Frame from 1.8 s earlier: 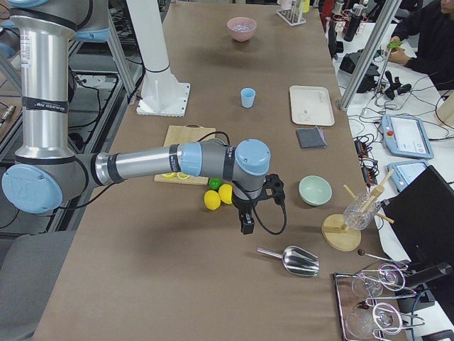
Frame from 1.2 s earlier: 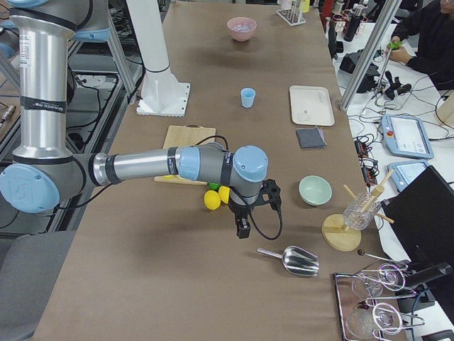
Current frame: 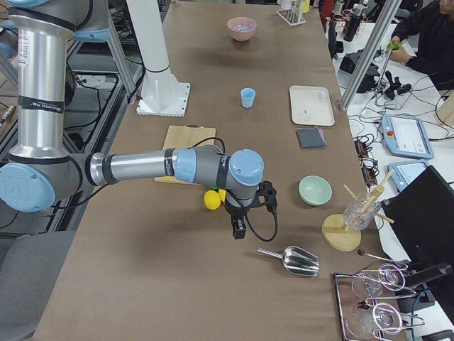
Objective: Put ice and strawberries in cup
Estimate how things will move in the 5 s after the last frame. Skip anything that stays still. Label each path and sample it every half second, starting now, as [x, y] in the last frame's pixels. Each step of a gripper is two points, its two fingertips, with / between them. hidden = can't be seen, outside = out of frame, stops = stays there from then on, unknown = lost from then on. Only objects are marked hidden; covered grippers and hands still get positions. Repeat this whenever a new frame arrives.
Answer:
robot's left gripper: outside/[250, 4] outside/[249, 4] outside/[248, 5] [249, 0]/[247, 6] [249, 7]/[250, 12] [245, 17]/[244, 23] [243, 23]/[241, 27] [243, 24]/[241, 28] [241, 26]/[239, 31] stops

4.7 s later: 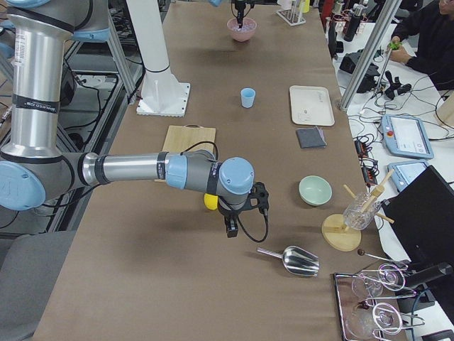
clear ice cube: [239, 29] [239, 29] [239, 29] [239, 29] [239, 28] [239, 27] [244, 32] [252, 42] [253, 55] [251, 71] [248, 86]
robot's left gripper: [240, 29]/[240, 30] [240, 28]/[239, 31] [241, 27]/[239, 31] [240, 29]/[238, 32] [239, 29]/[238, 31] [238, 27]/[237, 29] [247, 24]/[246, 26] [255, 37]/[255, 38] [253, 61]/[253, 62] [251, 81]/[251, 83] [248, 87]/[248, 93]

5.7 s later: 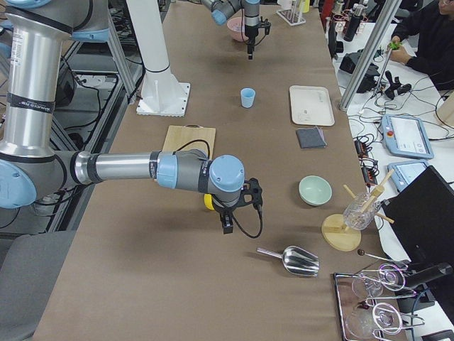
clear ice cube: [236, 30] [236, 30] [236, 30] [236, 30] [236, 30] [236, 30] [236, 30] [235, 29] [236, 30] [242, 35] [248, 40]
robot's left gripper: [252, 53]/[250, 61] [250, 30]/[250, 37] [239, 18]/[240, 25] [239, 19]/[240, 25] [237, 22]/[238, 28] [234, 28]/[235, 33] [234, 29]/[235, 33] [234, 30]/[234, 33] [234, 30]/[234, 31] [237, 23]/[237, 25] [249, 28]/[249, 29]

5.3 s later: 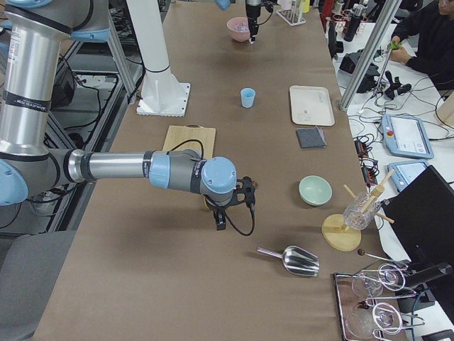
clear ice cube: [251, 43] [251, 59] [251, 75] [250, 87] hidden hidden hidden hidden hidden hidden hidden
robot's left gripper: [251, 42]/[252, 44] [253, 69]/[254, 71] [249, 83]/[250, 85] [247, 80]/[251, 87] [256, 64]/[257, 71] [267, 44]/[262, 52] [267, 27]/[260, 34] [259, 14]/[256, 21] [252, 16]/[251, 21] [250, 22]/[250, 27] [249, 26]/[248, 30]

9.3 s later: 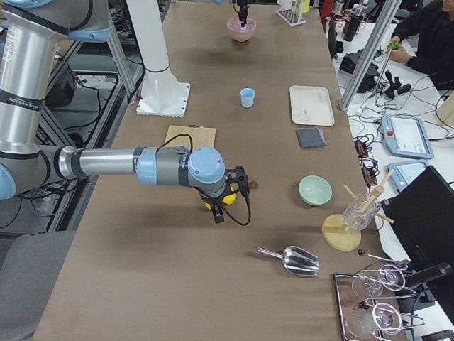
robot's left gripper: [245, 26]/[243, 29] [239, 25]/[239, 28] [238, 26]/[241, 28] [236, 29]/[240, 30] [235, 31]/[239, 32] [235, 34]/[240, 35] [234, 33]/[238, 35] stops

